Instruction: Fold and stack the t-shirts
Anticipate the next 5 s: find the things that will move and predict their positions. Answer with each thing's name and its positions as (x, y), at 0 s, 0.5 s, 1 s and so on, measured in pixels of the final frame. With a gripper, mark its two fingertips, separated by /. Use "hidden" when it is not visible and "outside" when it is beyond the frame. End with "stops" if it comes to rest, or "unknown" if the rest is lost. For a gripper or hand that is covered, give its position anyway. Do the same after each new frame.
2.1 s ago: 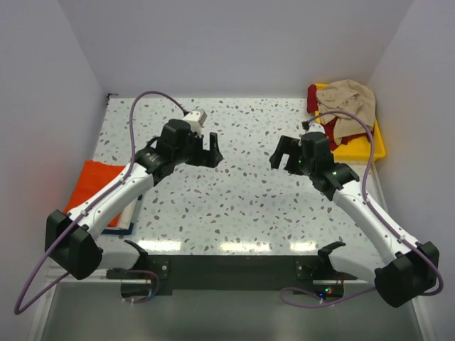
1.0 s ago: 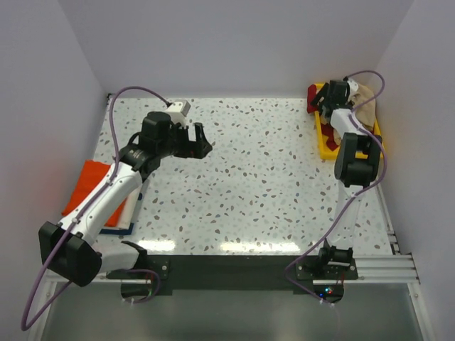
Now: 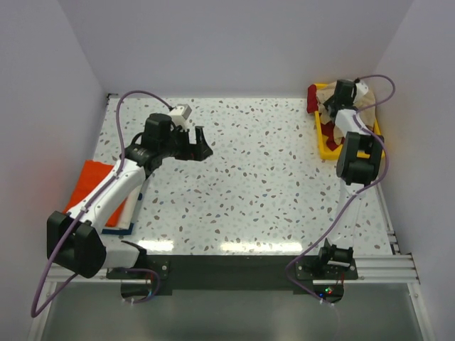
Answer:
beige t-shirt: (348, 107) (332, 103) (311, 98) (286, 77) (268, 163) (267, 175) (258, 171) (239, 163) stops
robot's left gripper: (191, 150)/(212, 152) (191, 150)/(211, 152) (192, 148)/(212, 149) (194, 149)/(213, 147) (192, 163)/(211, 159) (201, 201)/(217, 200) (205, 177)/(205, 177) (180, 138)/(180, 138) (175, 136)/(184, 133) (187, 158)/(191, 157) (191, 163)/(195, 162)
robot's right gripper: (331, 104)/(335, 108) (335, 103)/(335, 103) (318, 60)/(318, 60) outside (301, 96)/(313, 102) (295, 160)/(309, 166) (295, 177)/(310, 184) (290, 175)/(306, 181) (281, 179)/(291, 183) (291, 182)/(291, 182) (291, 180)/(291, 181)

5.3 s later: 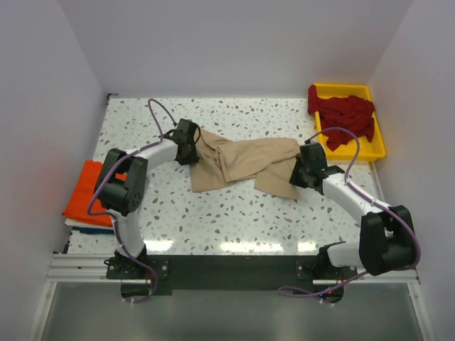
beige t-shirt: (238, 161) (238, 161) (234, 160) (247, 147) (232, 145) (230, 109) (230, 74) (238, 130) (237, 152) (236, 154) (236, 149)
robot's left gripper: (191, 163)/(195, 162) (193, 162)/(193, 162) (182, 156)/(182, 156) (146, 113)/(146, 113) (119, 83)/(119, 83) (158, 39)/(158, 39) (114, 19)/(114, 19) (155, 155)/(155, 155) (152, 182)/(152, 182) (154, 185)/(154, 185) (156, 169)/(156, 169)
robot's right gripper: (291, 181)/(291, 181) (291, 181)/(291, 181) (297, 174)/(297, 174) (325, 125)/(325, 125) (363, 103)/(363, 103) (308, 56)/(308, 56) (335, 21)/(335, 21) (304, 160)/(304, 160) (301, 200)/(301, 200) (300, 191)/(300, 191) (292, 165)/(292, 165)

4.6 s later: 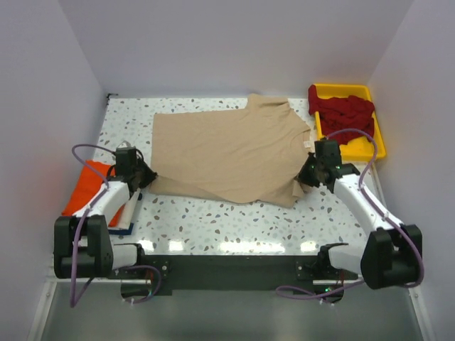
beige t-shirt: (236, 153) (236, 147) (236, 144) stops
robot's left gripper: (156, 175)/(156, 175) (155, 163)/(155, 163) (154, 159)/(154, 159) (151, 160)/(151, 160) (151, 158)/(151, 158) (146, 159)/(156, 149) (167, 158)/(173, 154) (171, 162)/(175, 158) stops
robot's right gripper: (297, 178)/(297, 178) (292, 159)/(292, 159) (295, 153)/(295, 153) (294, 149)/(294, 149) (295, 145)/(295, 145) (291, 140)/(299, 146) (294, 154)/(302, 159) (293, 152)/(299, 156) (287, 131)/(287, 131) (279, 129)/(288, 136) (281, 147)/(289, 152)

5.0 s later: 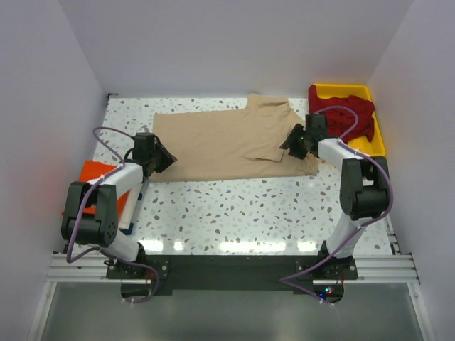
beige t-shirt: (236, 142) (236, 142) (236, 142) (236, 142) (236, 142) (236, 142) (236, 142) (236, 142) (236, 142) (236, 143) (236, 155)
robot's left gripper: (171, 163)/(175, 159) (171, 164)/(175, 161) (171, 164)/(175, 161) (171, 164)/(175, 161) (171, 164)/(175, 161) (171, 164)/(175, 161) (172, 167)/(176, 163) (169, 173)/(173, 169) (168, 172)/(172, 168) (165, 174)/(168, 170) (161, 187)/(164, 183)
robot's right gripper: (281, 147)/(289, 152) (276, 155)/(282, 159) (278, 158)/(279, 159) (270, 143)/(270, 143) (255, 139)/(256, 139) (247, 131)/(257, 134) (288, 143)/(296, 147) (305, 164)/(314, 169) (310, 173)/(317, 177) (314, 176)/(314, 177) (322, 185)/(322, 185)

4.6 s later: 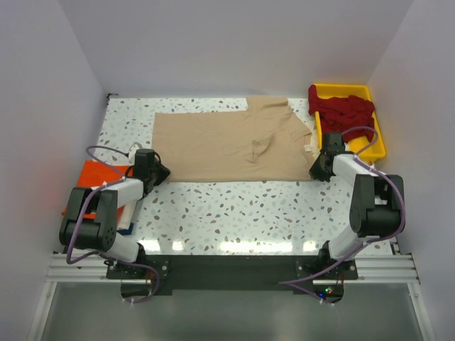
beige t-shirt: (236, 143) (236, 157) (237, 169) stops
robot's left gripper: (164, 174)/(168, 171) (161, 188)/(164, 184) (157, 199)/(161, 194) (163, 179)/(169, 174) (166, 177)/(171, 172) (167, 169)/(173, 164) (166, 132)/(173, 126) (159, 124)/(165, 121) (159, 133)/(166, 130) stops
robot's right gripper: (314, 177)/(314, 177) (322, 186)/(322, 186) (322, 195)/(329, 202) (291, 180)/(294, 181) (268, 169)/(271, 170) (262, 168)/(265, 169) (257, 143)/(264, 145) (264, 132)/(271, 134) stops

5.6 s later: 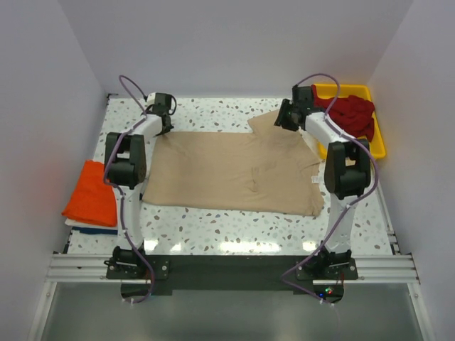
beige t-shirt: (237, 169) (237, 169) (237, 169) (237, 169) (237, 169) (237, 163) (237, 157) (237, 160) (237, 165) (237, 170) (237, 171)
robot's left gripper: (162, 131)/(162, 131) (163, 132)/(163, 132) (164, 132)/(164, 132) (165, 132)/(165, 132) (165, 131)/(165, 131) (162, 122)/(162, 122) (163, 117)/(163, 117) (160, 126)/(160, 126) (156, 131)/(156, 131) (155, 140)/(155, 140) (156, 146)/(156, 146)
robot's right gripper: (276, 124)/(283, 127) (288, 120)/(295, 123) (286, 117)/(293, 119) (285, 120)/(288, 121) (287, 121)/(287, 121) (295, 107)/(295, 107) (302, 104)/(302, 104) (308, 115)/(308, 115) (311, 135)/(311, 135) (310, 152)/(310, 152) (307, 161)/(307, 161)

